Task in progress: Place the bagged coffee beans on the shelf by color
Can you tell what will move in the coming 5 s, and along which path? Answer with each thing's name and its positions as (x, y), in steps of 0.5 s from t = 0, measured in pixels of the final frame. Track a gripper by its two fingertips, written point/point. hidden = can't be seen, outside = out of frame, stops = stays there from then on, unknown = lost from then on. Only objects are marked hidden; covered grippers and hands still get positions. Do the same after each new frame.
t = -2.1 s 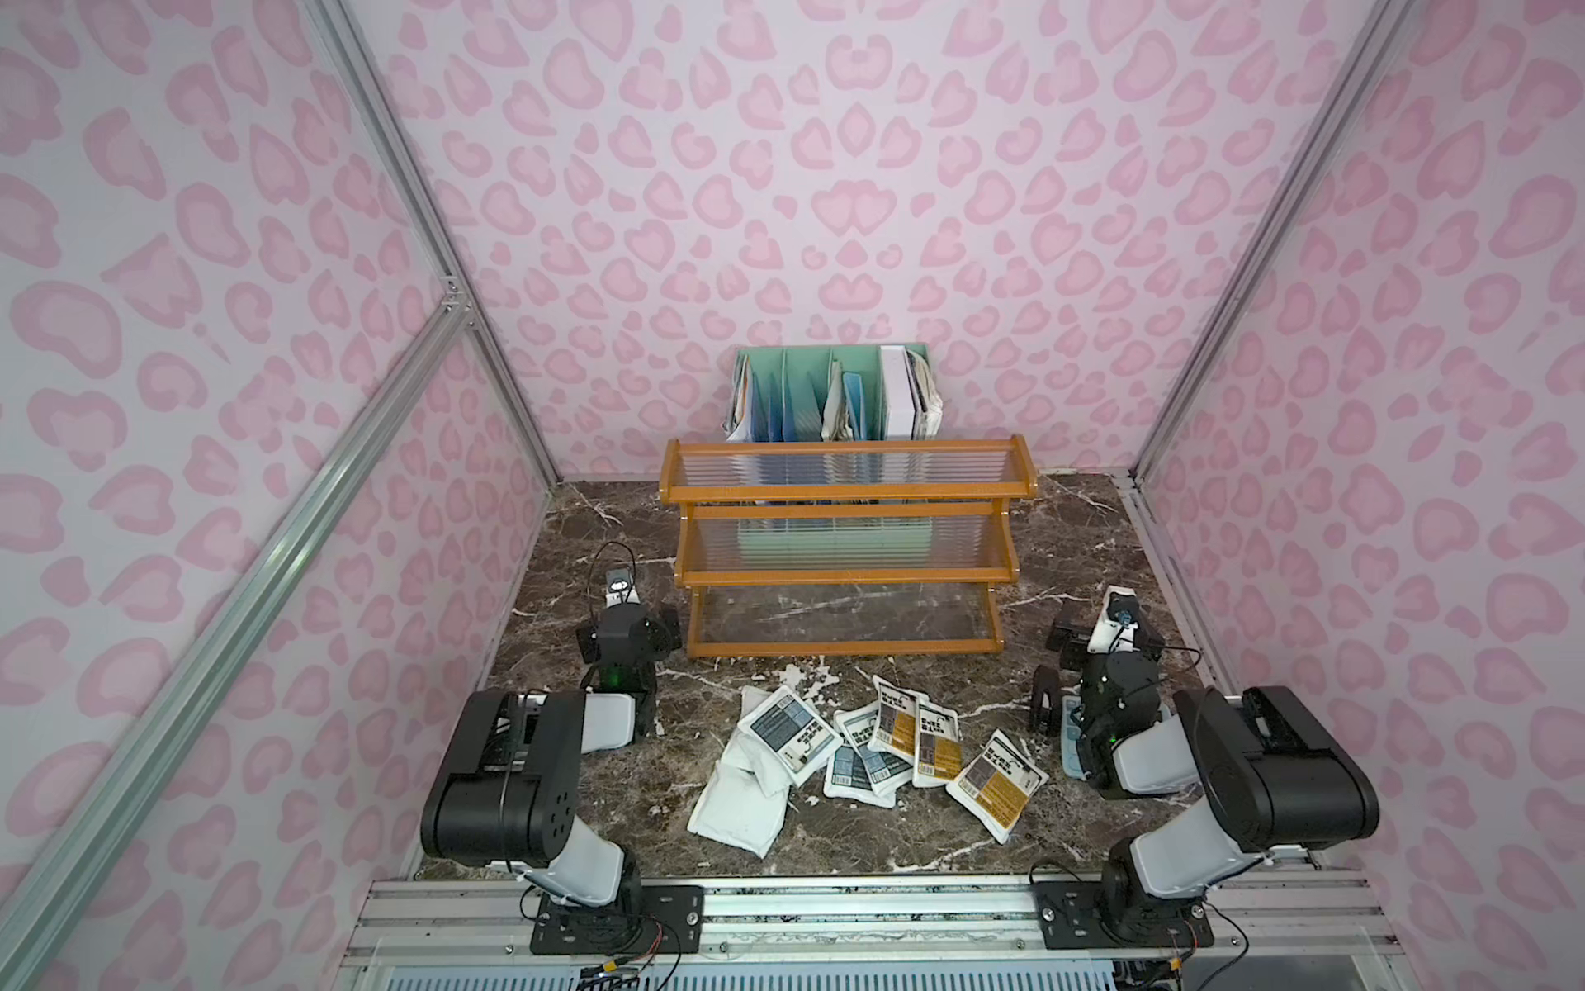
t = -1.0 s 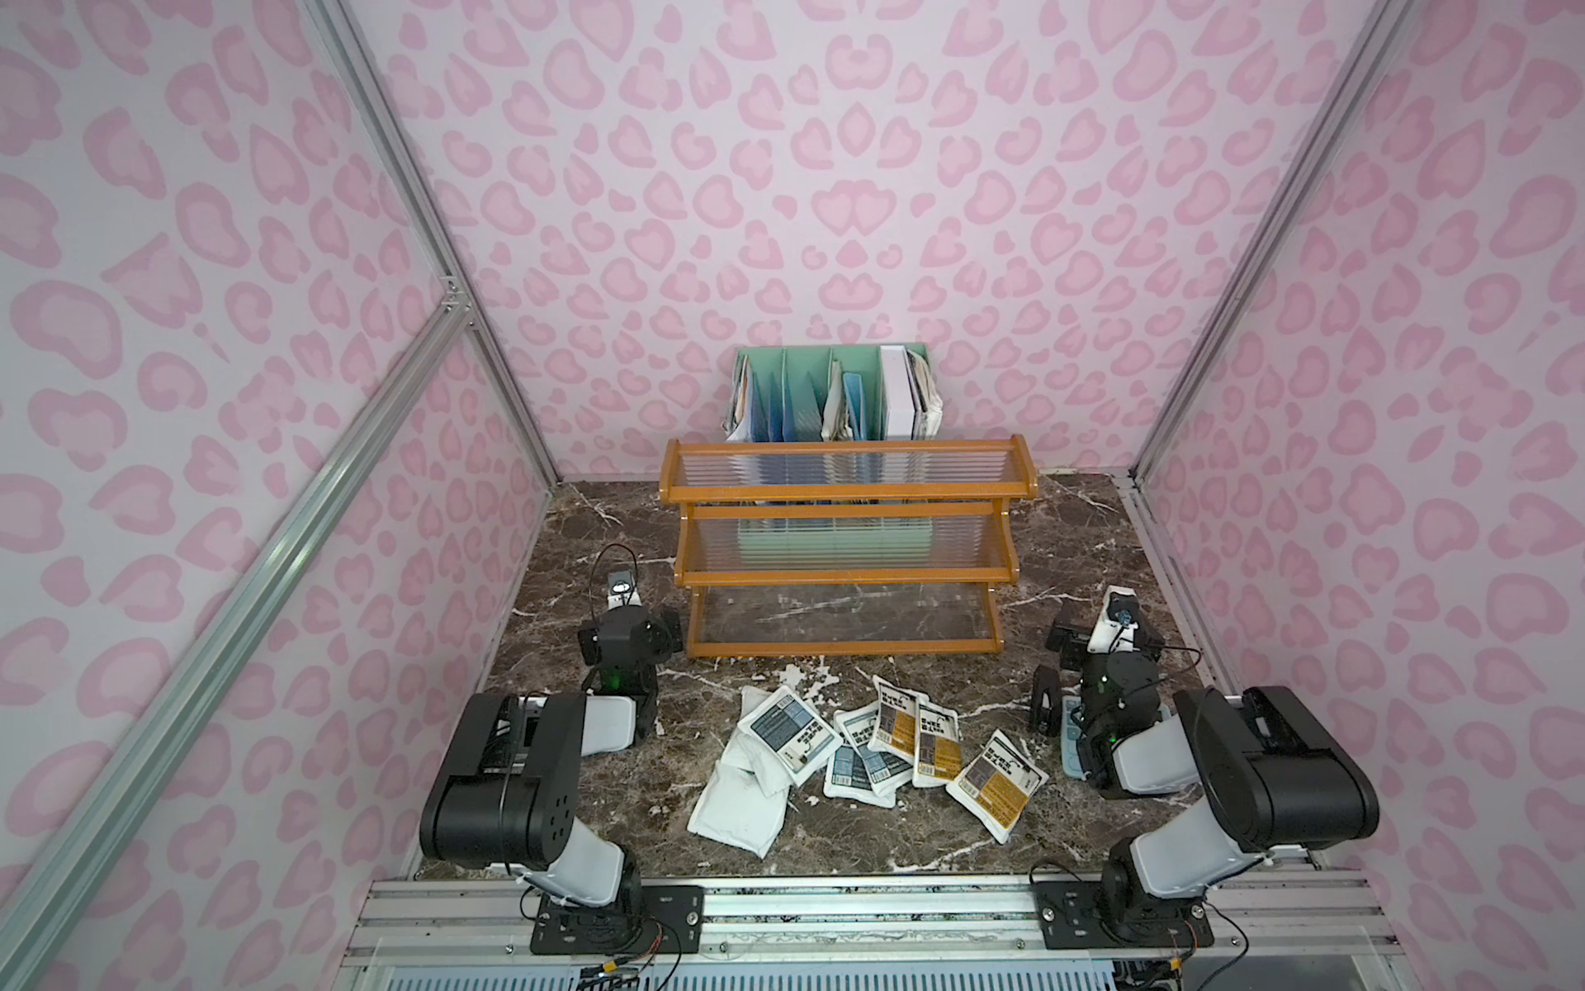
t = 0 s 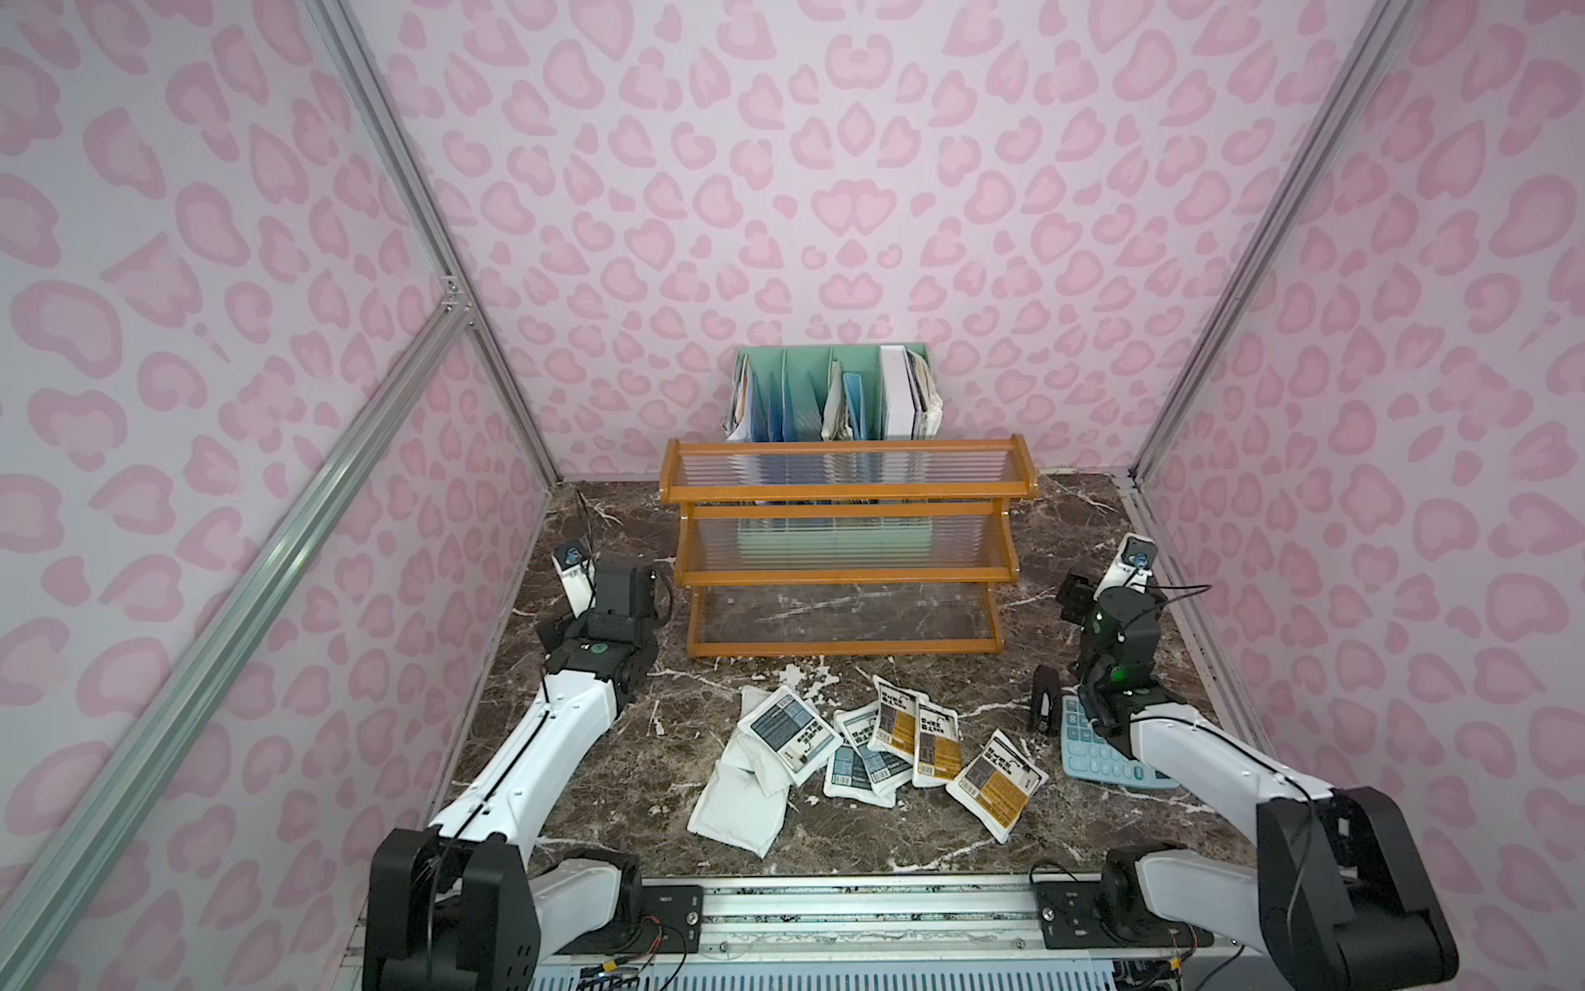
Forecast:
yellow-label coffee bag: (936, 743) (936, 743) (931, 746) (908, 755) (897, 753) (900, 754) (892, 750) (866, 683) (843, 599) (833, 570) (850, 543)
yellow-label coffee bag: (896, 721) (896, 721) (892, 721) (869, 724) stops
blue-label coffee bag: (874, 746) (874, 746) (869, 747) (846, 753) stops
blue-label coffee bag: (859, 763) (859, 763) (856, 764) (839, 765) stops
robot's left gripper: (553, 621)/(616, 590) (658, 679)/(727, 672) (815, 672)/(871, 696) (859, 689)/(902, 712) (863, 700)/(894, 716) (870, 709)/(886, 716) (874, 709)/(875, 710) (849, 654)/(850, 654) (802, 554)/(803, 554) (792, 541)/(793, 540) (790, 548)/(791, 548)
robot's right gripper: (1086, 560)/(1140, 576) (984, 649)/(1033, 659) (914, 738)/(944, 739) (886, 748)/(911, 745) (878, 744)/(902, 739) (882, 744)/(907, 739) (886, 740)/(914, 734) (916, 682)/(946, 673) (901, 605)/(930, 596) (869, 587)/(887, 575) (858, 566)/(858, 566)

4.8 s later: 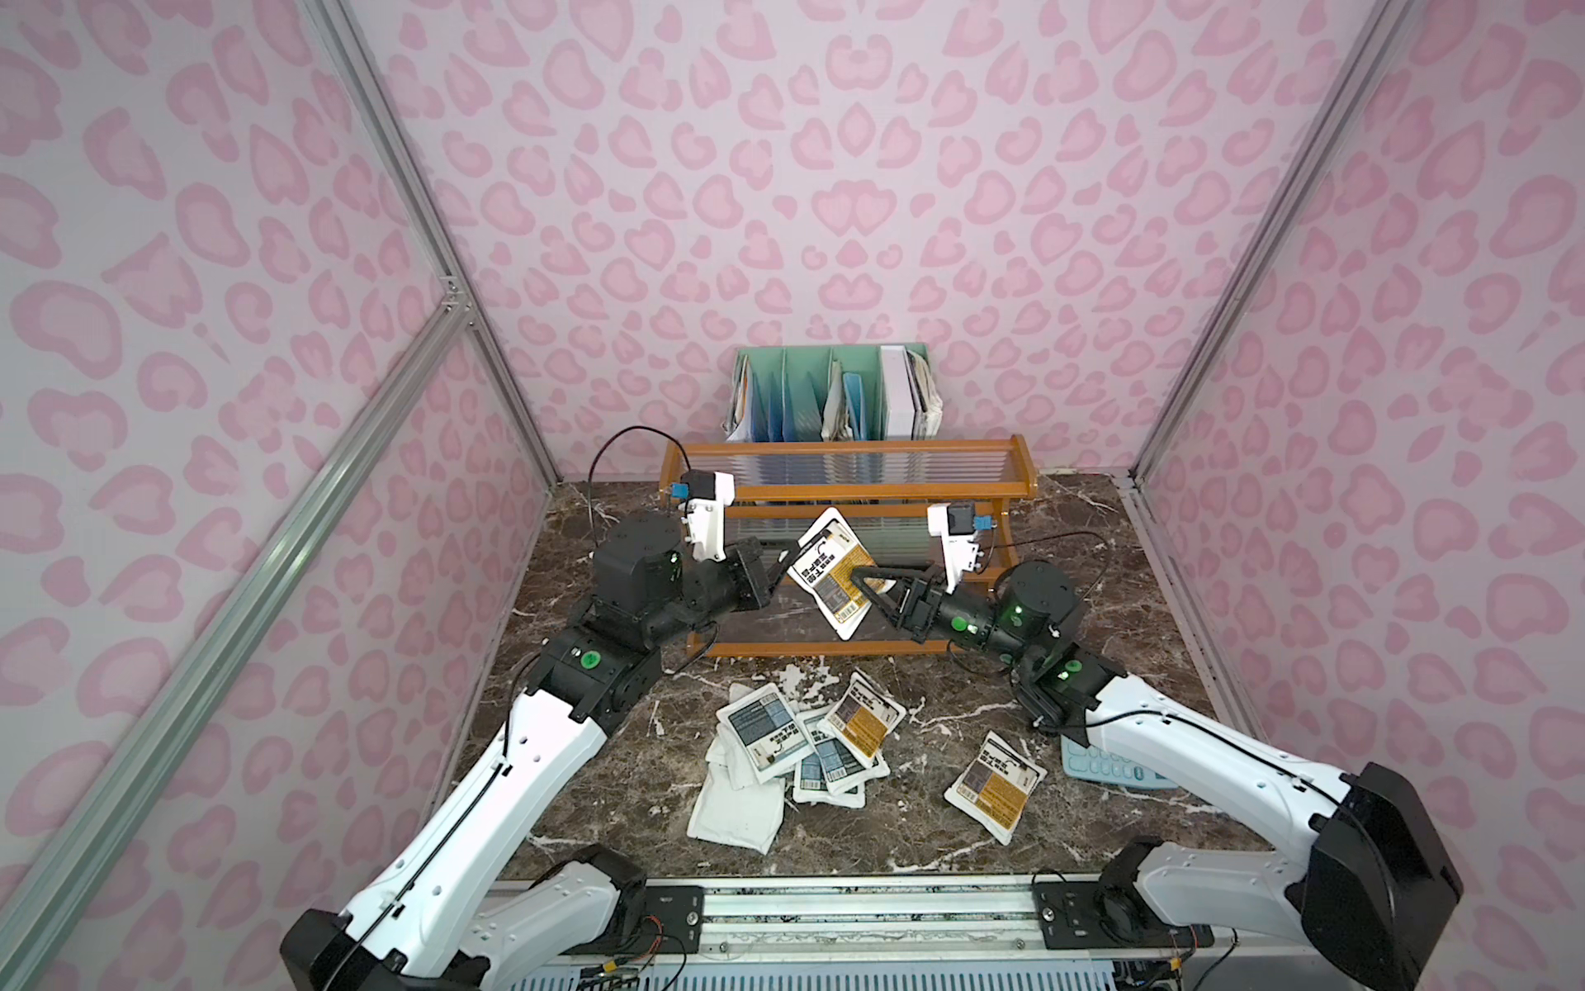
yellow-label coffee bag: (832, 572) (878, 499) (924, 426) (942, 440) (954, 449) stops
yellow-label coffee bag: (864, 718) (864, 718) (864, 718) (864, 718) (864, 718) (864, 718) (864, 718) (864, 718) (864, 716) (862, 665) (805, 560)
robot's left gripper: (797, 546)/(797, 546) (751, 553)/(778, 548) (725, 607)/(753, 603) (741, 631)/(769, 629) (746, 633)/(775, 631) (755, 635)/(785, 634) (808, 669)/(839, 676) (823, 699)/(856, 706) (848, 714)/(848, 714) (858, 675)/(859, 675) (798, 570)/(799, 570)
robot's right gripper: (854, 573)/(865, 565) (858, 553)/(860, 552) (942, 424)/(946, 425) (972, 452)/(976, 454) (969, 447)/(988, 456) (965, 456)/(999, 465) (898, 641)/(925, 639) (882, 684)/(906, 681) (884, 685)/(908, 682) (897, 659)/(922, 657) (891, 550)/(922, 543)

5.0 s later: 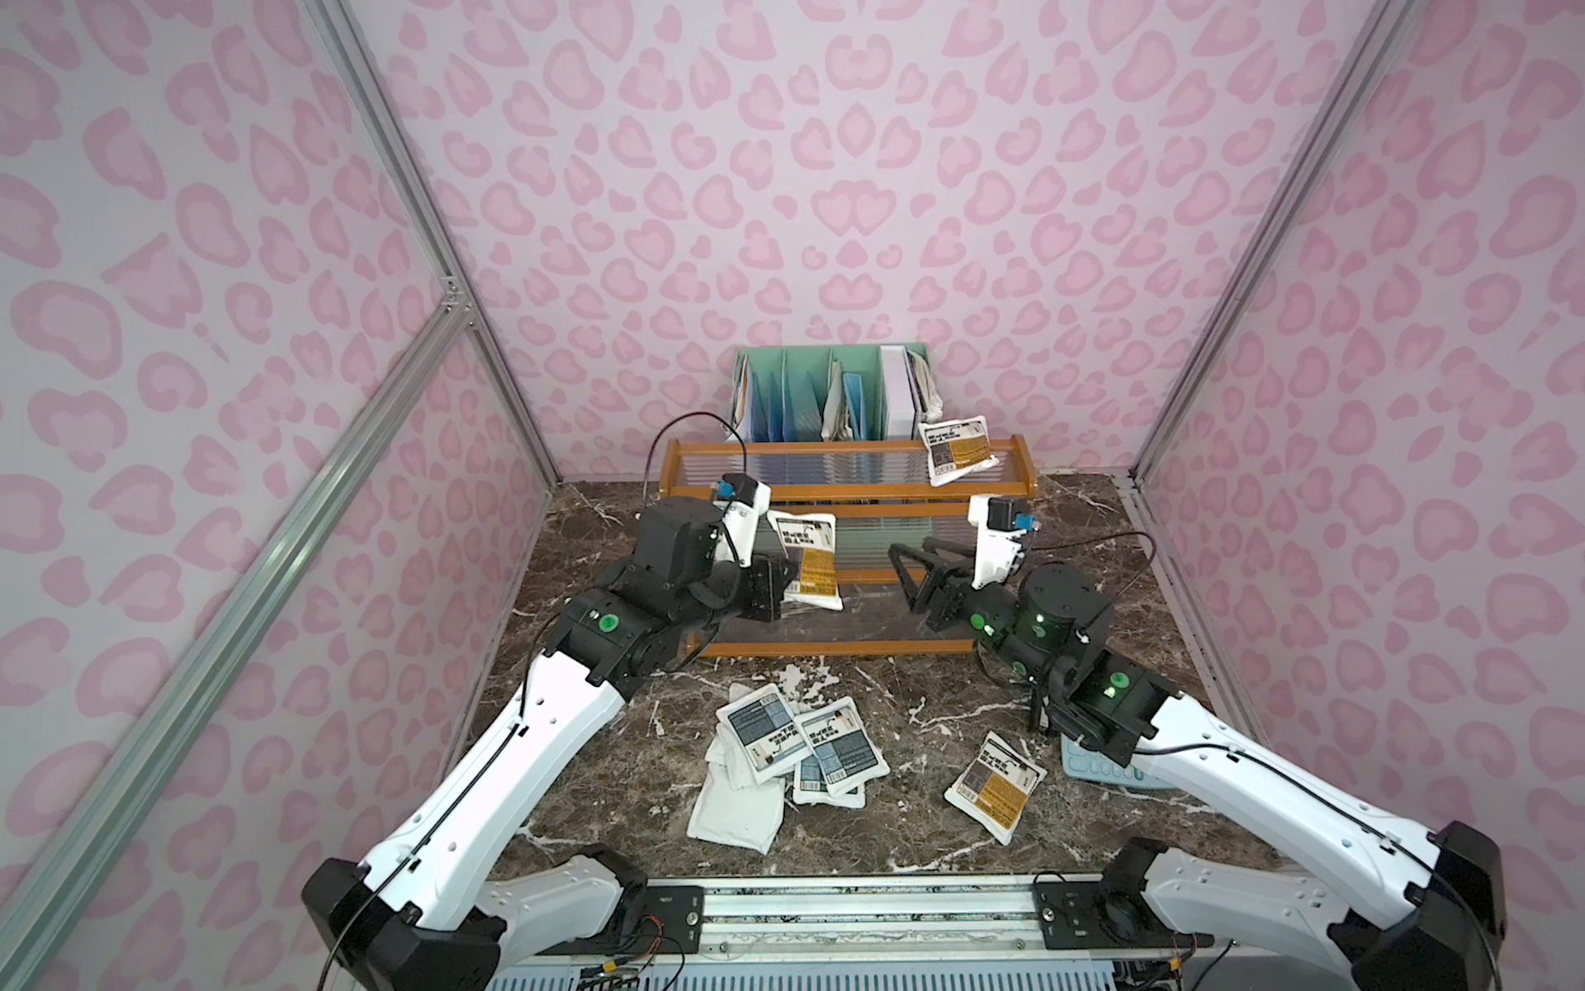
yellow-label coffee bag: (805, 560) (790, 503) (794, 499) (809, 472) (844, 448) (854, 452) (865, 459) (866, 470) (853, 473) (853, 463) (858, 460)
robot's left gripper: (798, 570)/(799, 570) (779, 520)/(780, 520) (787, 516)/(788, 516) (748, 526)/(773, 520) (721, 571)/(752, 566) (720, 578)/(752, 572) (724, 581)/(757, 575) stops
robot's right gripper: (891, 550)/(922, 543) (835, 544)/(857, 534) (819, 524)/(831, 517) (824, 492)/(827, 491) (867, 448)/(869, 448) (868, 459)/(874, 460) (865, 451)/(897, 452) (865, 459)/(901, 456) (867, 457)/(882, 456) (877, 440)/(883, 440) (877, 437)/(912, 439)

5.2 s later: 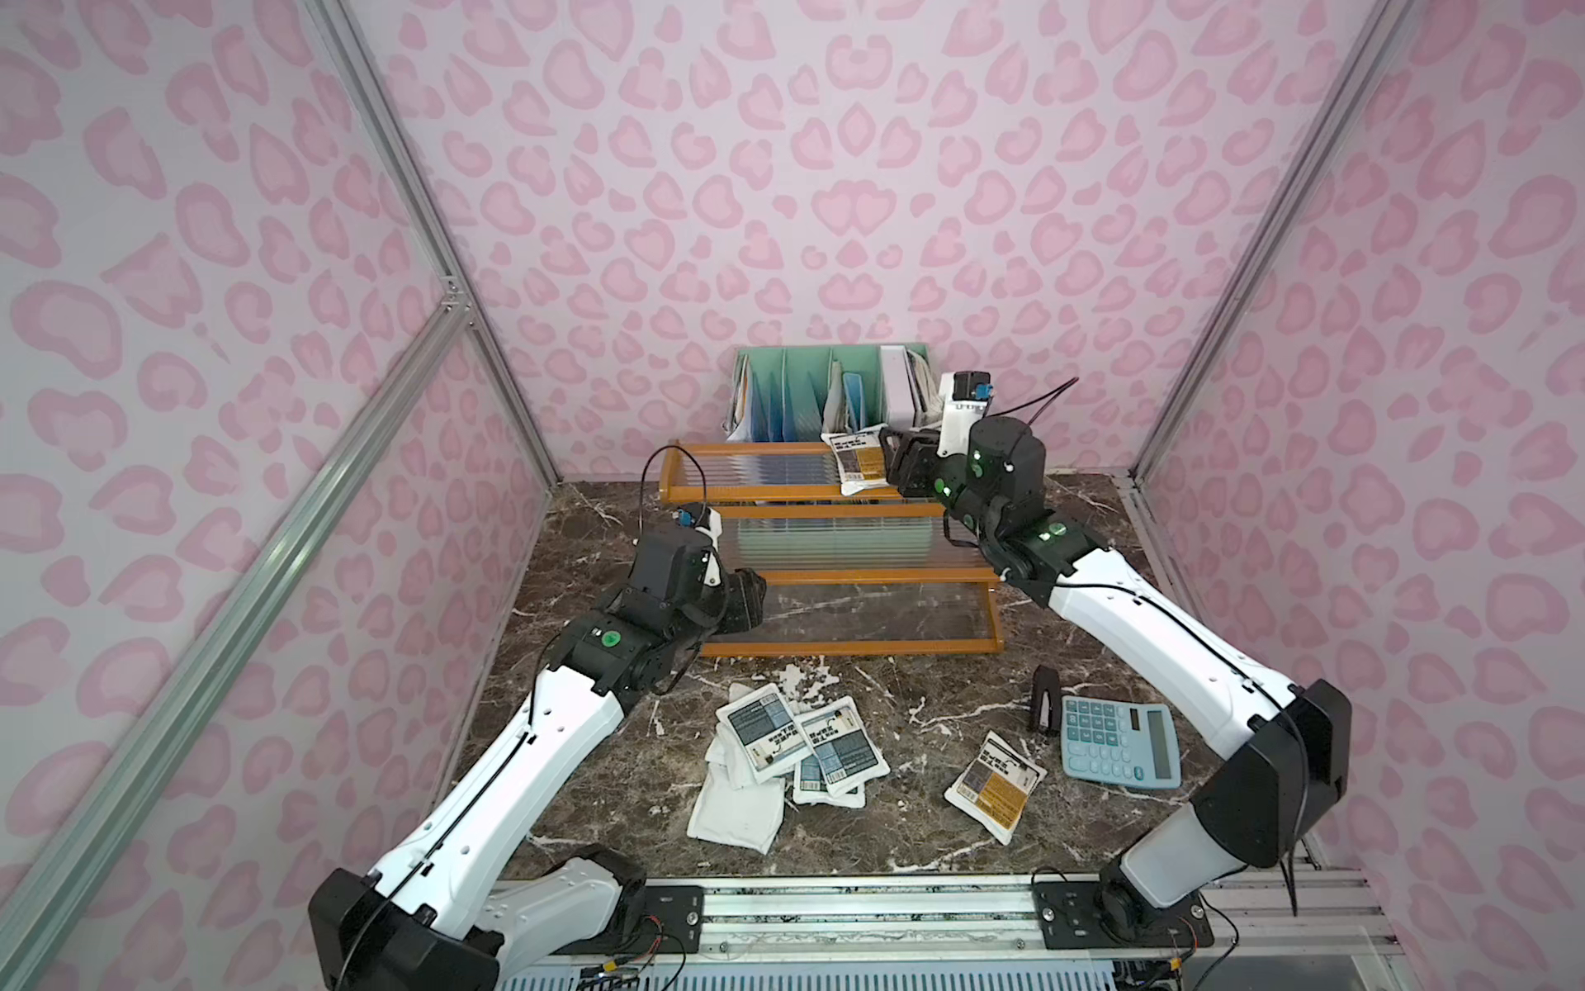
yellow-label coffee bag: (996, 785) (996, 785) (996, 785) (986, 764) (988, 759) (986, 764) (976, 775) (976, 775) (958, 766) (936, 737) (924, 708)
robot's left gripper: (729, 588)/(766, 584) (781, 630)/(820, 633) (865, 679)/(900, 695) (871, 702)/(908, 720) (880, 697)/(915, 713) (895, 696)/(929, 713) (896, 706)/(928, 720) (892, 700)/(924, 715) (887, 718)/(923, 728) (895, 741)/(927, 743) (915, 739)/(929, 739)
robot's right gripper: (881, 432)/(917, 433) (938, 611)/(972, 618) (986, 775)/(1021, 788) (945, 772)/(974, 778) (977, 739)/(1003, 749) (1007, 750)/(1031, 766) (967, 726)/(990, 734) (965, 725)/(991, 732) (964, 781)/(989, 784) (935, 726)/(956, 728) (929, 712)/(949, 713)

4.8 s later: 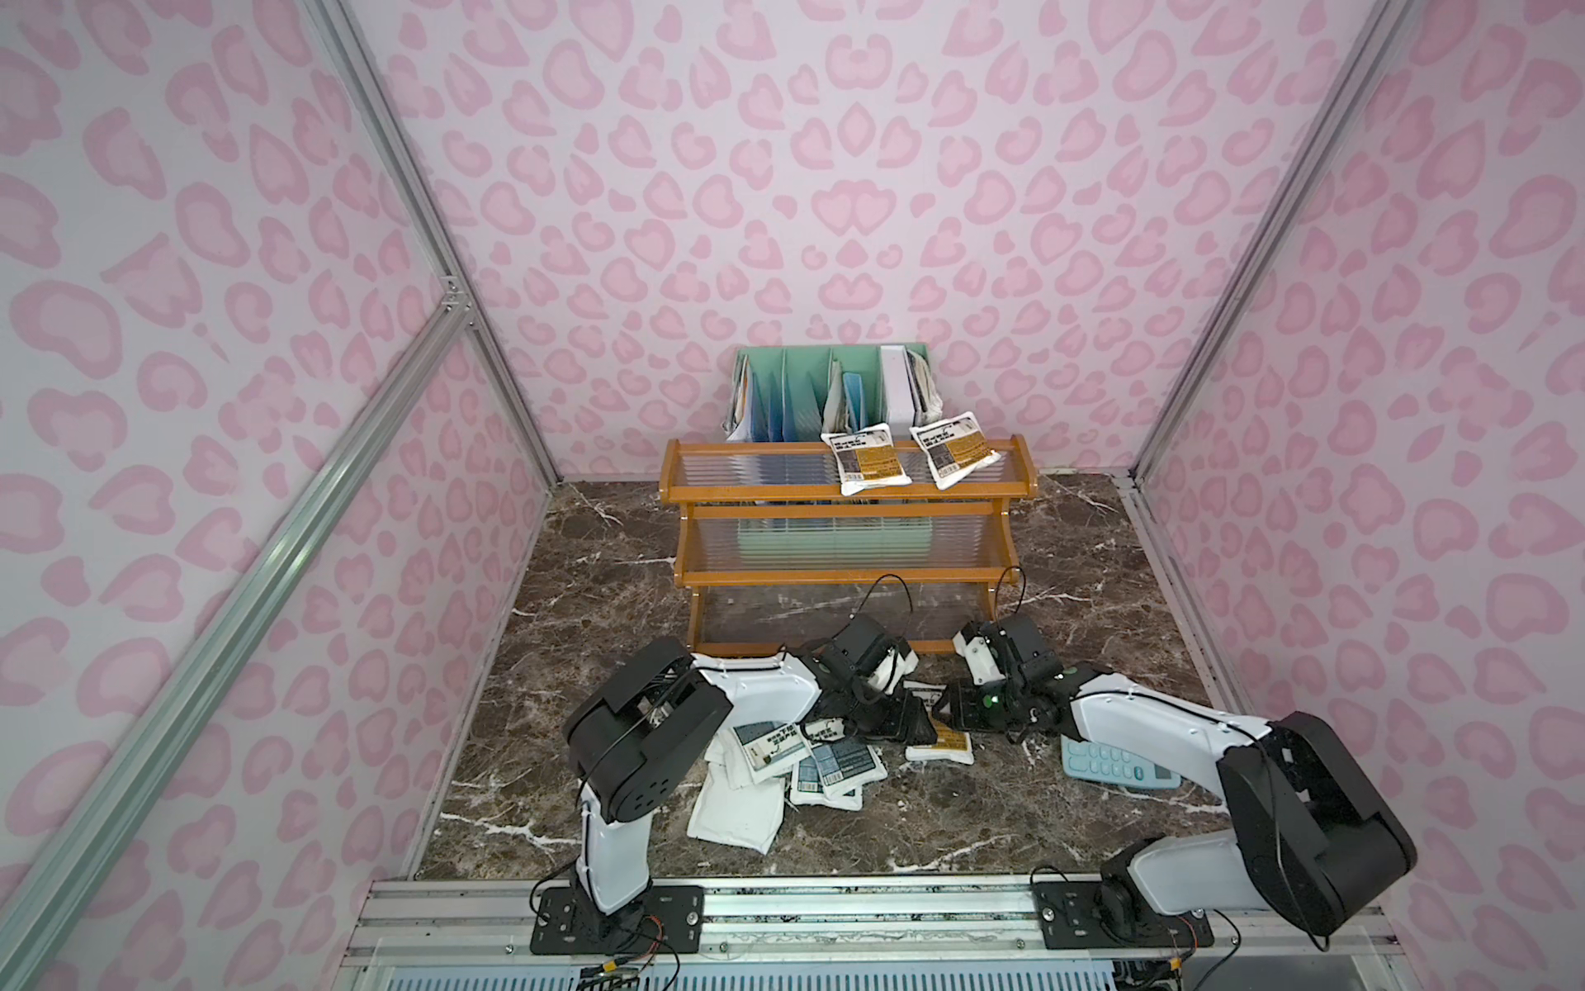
yellow-label coffee bag: (936, 721) (906, 688) (877, 654) (856, 619) (843, 601) (802, 514) (764, 456) (739, 439) (741, 456) stops
robot's left gripper: (907, 740)/(935, 741) (907, 737)/(909, 737) (867, 670)/(868, 670) (848, 641)/(850, 641) (843, 630)/(845, 630) (715, 658)/(741, 649) (687, 689)/(714, 677) (692, 698)/(719, 685) (690, 699)/(717, 686) (683, 696)/(713, 683) (757, 721)/(795, 715)
robot's right gripper: (933, 713)/(953, 715) (931, 701)/(952, 701) (918, 633)/(939, 628) (880, 612)/(894, 605) (875, 612)/(876, 611) (849, 532)/(851, 531) (779, 466)/(781, 466) (756, 461)/(758, 461) (754, 471)/(782, 467) (795, 515)/(830, 504) (854, 721)/(873, 705)

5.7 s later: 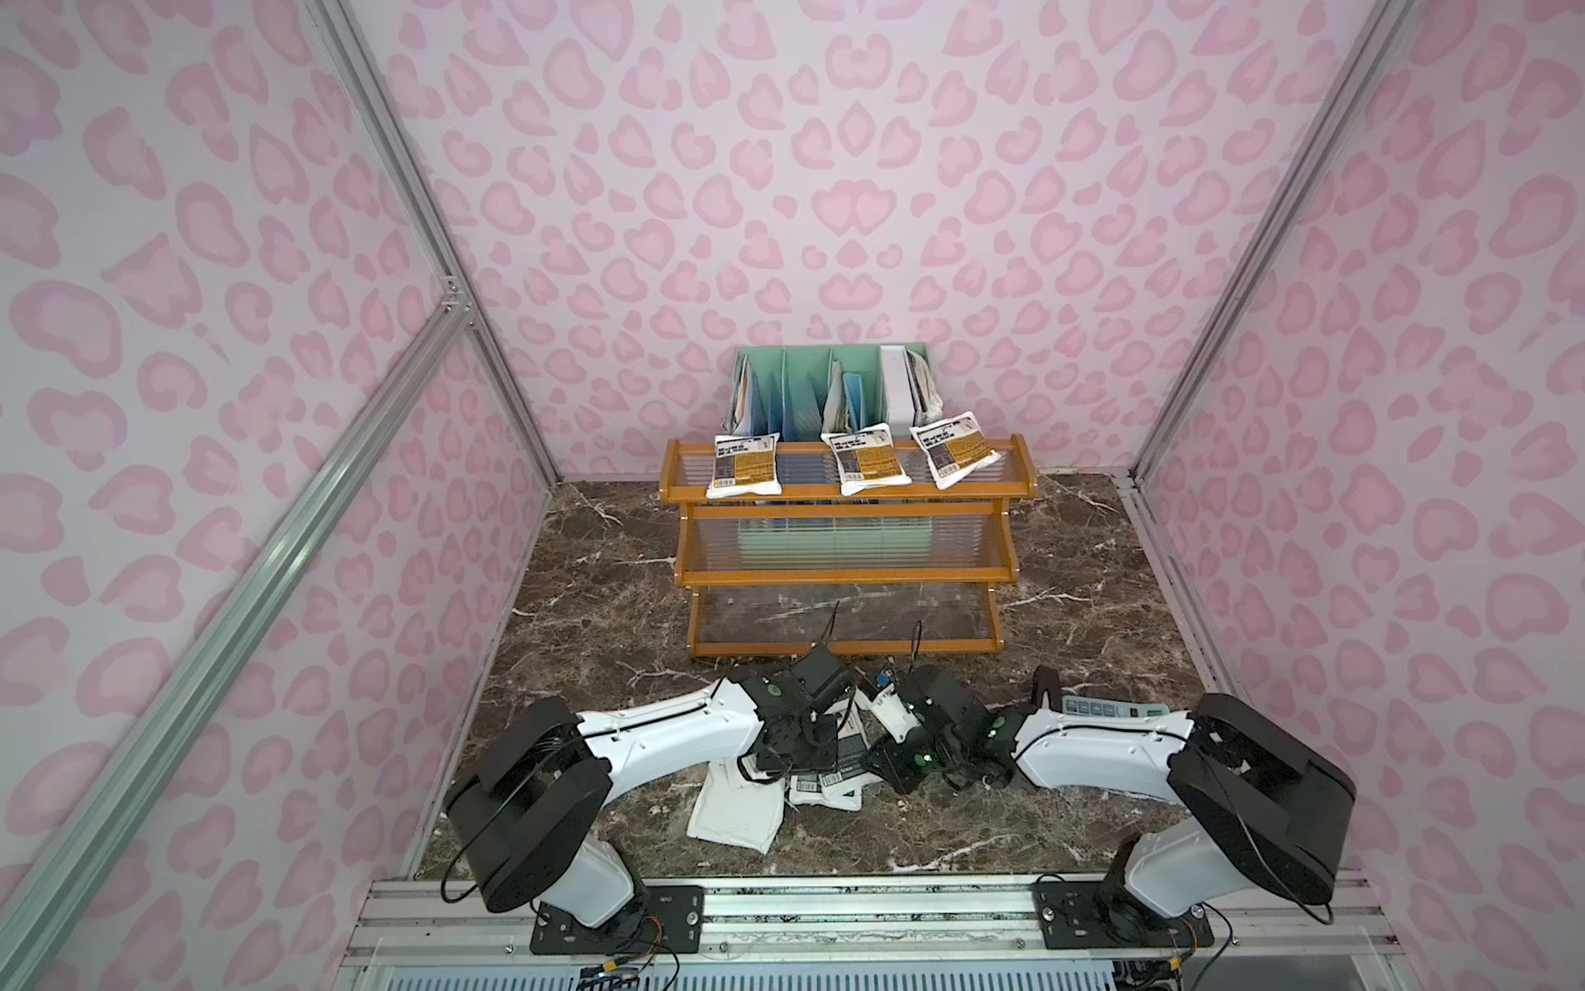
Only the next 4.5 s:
blue-label coffee bag: (840, 746) (832, 711) (825, 676) (834, 645) (867, 618) (901, 595) (926, 577) (951, 559) stops
robot's left gripper: (800, 762)/(833, 761) (832, 751)/(834, 751) (809, 697)/(811, 696) (822, 662)/(823, 662) (836, 654)/(837, 653) (754, 672)/(779, 655) (743, 685)/(769, 668) (745, 685)/(772, 669) (722, 707)/(749, 689) (706, 734)/(736, 716)
robot's right gripper: (861, 765)/(868, 759) (859, 764)/(864, 759) (885, 704)/(904, 689) (867, 677)/(880, 663) (862, 659)/(864, 658) (939, 599)/(941, 599) (961, 567)/(964, 567) (961, 561)/(986, 568) (951, 640)/(979, 642) (853, 740)/(875, 718)

